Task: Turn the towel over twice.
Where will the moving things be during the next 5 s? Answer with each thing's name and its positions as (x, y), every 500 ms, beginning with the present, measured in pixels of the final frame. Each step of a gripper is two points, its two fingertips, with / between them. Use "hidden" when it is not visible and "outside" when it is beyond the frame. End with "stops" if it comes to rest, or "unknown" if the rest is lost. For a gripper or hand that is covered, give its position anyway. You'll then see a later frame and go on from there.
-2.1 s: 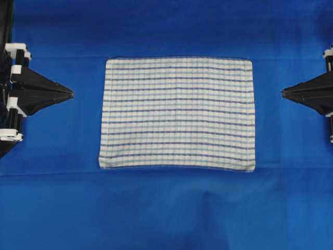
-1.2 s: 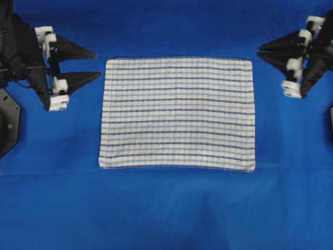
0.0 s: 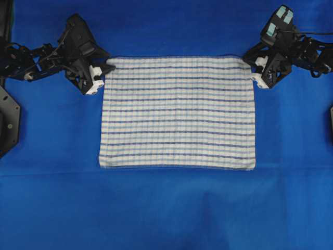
blue-striped white towel: (178, 113) (178, 101) (177, 77) (173, 25) (181, 5) (179, 28) (175, 73) (174, 90) (174, 98) (174, 106) (175, 112)
robot's left gripper: (108, 52)/(114, 64) (109, 56)/(111, 59) (106, 19)/(108, 22) outside outside (100, 7)/(102, 11) (97, 92)/(97, 96) (93, 136)/(93, 140) (98, 150)/(97, 154) (99, 147)/(97, 158) (105, 139)/(99, 162)
robot's right gripper: (244, 64)/(253, 49) (244, 57)/(249, 50) (248, 20)/(254, 12) outside outside (267, 20)/(272, 8) (261, 104)/(263, 93) (262, 144)/(263, 134) (258, 156)/(260, 146) (252, 159)/(256, 144) (246, 161)/(248, 130)

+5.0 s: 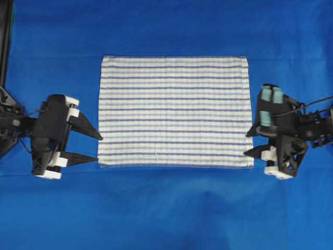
blue-striped white towel: (175, 112) (175, 112) (175, 112) (175, 112) (175, 112) (175, 112) (175, 111) (176, 90) (176, 44) (174, 11) (172, 28)
robot's left gripper: (105, 140)/(99, 163) (99, 103)/(96, 128) (85, 85)/(83, 111) (99, 69)/(101, 93) (109, 52)/(117, 73) (110, 49)/(119, 68) (111, 58)/(112, 60) (117, 35)/(118, 37) outside outside (104, 6)/(106, 9)
robot's right gripper: (245, 162)/(248, 131) (251, 114)/(253, 78) (255, 97)/(259, 60) (246, 74)/(256, 43) (242, 63)/(255, 40) (234, 70)/(246, 49) (239, 62)/(243, 54) (245, 46)/(251, 38) outside outside (255, 20)/(263, 9)

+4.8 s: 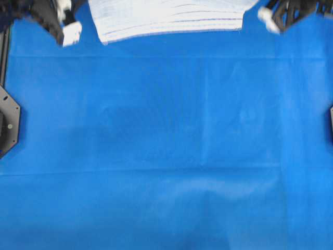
blue-striped white towel: (171, 9) (174, 58) (173, 79) (172, 93) (171, 103) (171, 106) stops
robot's left gripper: outside (106, 60)/(107, 64) (107, 128)/(106, 131) (107, 147)/(106, 151) (104, 148)/(103, 151) (112, 137)/(106, 162) (111, 127)/(104, 155) (88, 84)/(85, 115) (79, 72)/(78, 103) (46, 71)/(46, 100) (48, 80)/(48, 107)
robot's right gripper: outside (253, 70)/(259, 59) (252, 134)/(257, 123) (243, 153)/(248, 143) (238, 156)/(243, 146) (230, 165)/(242, 136) (234, 137)/(244, 102) (265, 106)/(274, 65) (270, 85)/(281, 47) (307, 73)/(318, 43) (306, 79)/(315, 55)

